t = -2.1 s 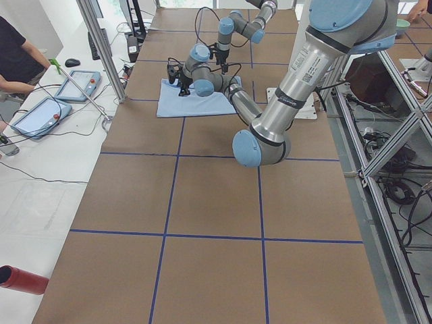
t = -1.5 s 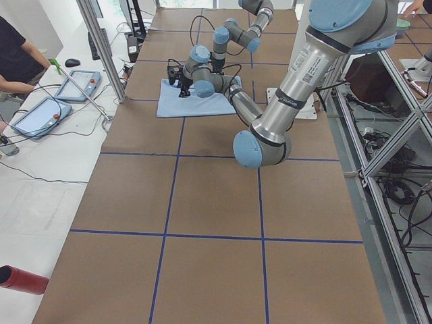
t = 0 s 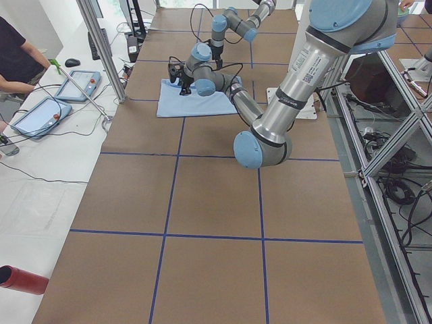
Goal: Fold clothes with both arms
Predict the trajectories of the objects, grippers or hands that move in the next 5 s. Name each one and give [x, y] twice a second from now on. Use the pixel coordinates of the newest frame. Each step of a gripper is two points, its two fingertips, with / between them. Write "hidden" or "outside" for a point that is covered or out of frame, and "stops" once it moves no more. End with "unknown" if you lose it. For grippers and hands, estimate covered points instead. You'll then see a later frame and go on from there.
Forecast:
robot's left gripper: [181, 94]/[179, 85] [181, 93]/[180, 84] [181, 93]/[180, 85] [181, 93]/[180, 84] [181, 94]/[180, 85] [181, 94]/[180, 85] [182, 94]/[180, 85] [188, 93]/[186, 84] [223, 99]/[219, 90] [244, 110]/[239, 101] [251, 113]/[246, 105]
robot's right gripper: [220, 72]/[218, 62] [227, 81]/[231, 73] [229, 82]/[236, 77] [230, 81]/[236, 77] [231, 81]/[236, 77] [233, 81]/[236, 79] [235, 80]/[235, 80] [237, 77]/[237, 77] [241, 77]/[241, 77] stops

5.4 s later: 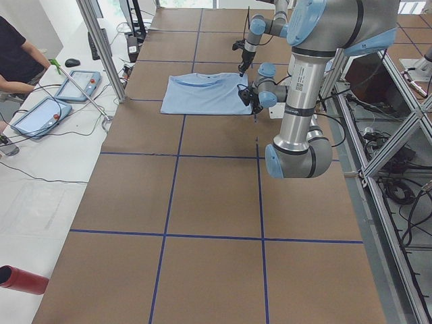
robot's left gripper: [252, 114]/[247, 106] [252, 115]/[247, 108] [251, 116]/[248, 111] [249, 112]/[249, 111] [251, 103]/[251, 102] [256, 89]/[256, 89] [234, 85]/[234, 85] [215, 87]/[215, 87] [202, 90]/[202, 90] [179, 104]/[179, 104] [167, 108]/[165, 95]
robot's right gripper: [241, 77]/[241, 77] [241, 77]/[241, 77] [241, 77]/[241, 76] [241, 77]/[242, 77] [244, 76]/[244, 76] [251, 68]/[251, 68] [240, 62]/[240, 61] [223, 63]/[224, 63] [211, 66]/[211, 66] [193, 72]/[194, 71] [174, 64]/[178, 59]

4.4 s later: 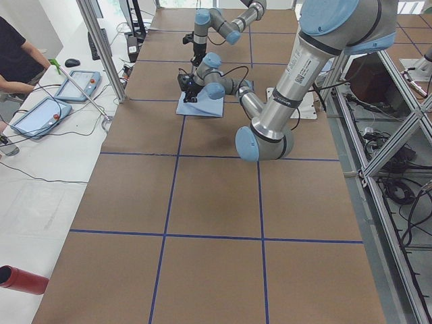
robot's left gripper: [185, 102]/[185, 102] [166, 108]/[164, 98] [173, 106]/[172, 91] [174, 110]/[176, 95] [173, 115]/[175, 99] [172, 115]/[174, 100] [171, 115]/[174, 100] [161, 131]/[168, 116] [144, 175]/[156, 158] [146, 215]/[157, 193] [184, 227]/[194, 205]
robot's right gripper: [198, 71]/[199, 71] [175, 65]/[179, 61] [177, 60]/[183, 54] [195, 75]/[197, 73] [197, 83]/[197, 83] [185, 80]/[185, 80] [172, 65]/[172, 65] [177, 43]/[177, 43] [187, 21]/[187, 21] [198, 12]/[199, 10] [201, 11]/[203, 5]

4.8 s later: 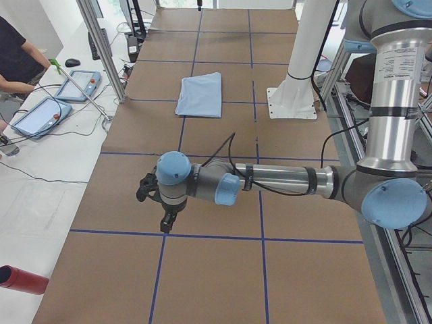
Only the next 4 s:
robot's left gripper: [177, 228]/[187, 206] [186, 230]/[195, 207] [184, 235]/[192, 212] [198, 236]/[201, 212] [198, 237]/[202, 213] stops
robot's right gripper: [201, 12]/[202, 7] [203, 11]/[205, 5] [205, 11]/[207, 5] [208, 14]/[209, 8] stops

